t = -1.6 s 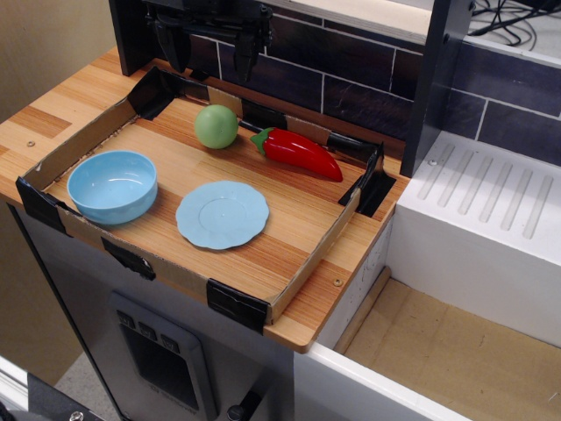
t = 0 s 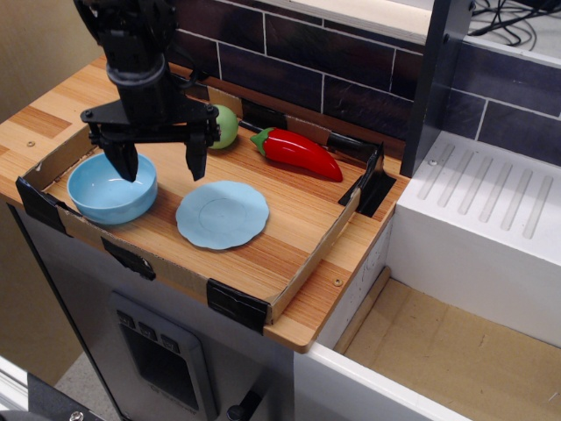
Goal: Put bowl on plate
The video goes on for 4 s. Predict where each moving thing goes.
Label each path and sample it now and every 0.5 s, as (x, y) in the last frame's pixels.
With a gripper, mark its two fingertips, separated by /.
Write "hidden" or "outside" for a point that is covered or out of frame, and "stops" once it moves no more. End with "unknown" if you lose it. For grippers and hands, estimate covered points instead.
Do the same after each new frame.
light blue bowl: (113, 187) (113, 187) (113, 188) (139, 186) (182, 181) (217, 178) (220, 189) (222, 198) (223, 202)
black robot gripper: (131, 181)/(197, 180) (132, 194)/(183, 194) (142, 195)/(167, 196) (173, 188)/(188, 189) (217, 181)/(231, 182) (252, 178)/(267, 179) (255, 189)/(270, 190) (255, 200)/(273, 201) (246, 207)/(276, 207)

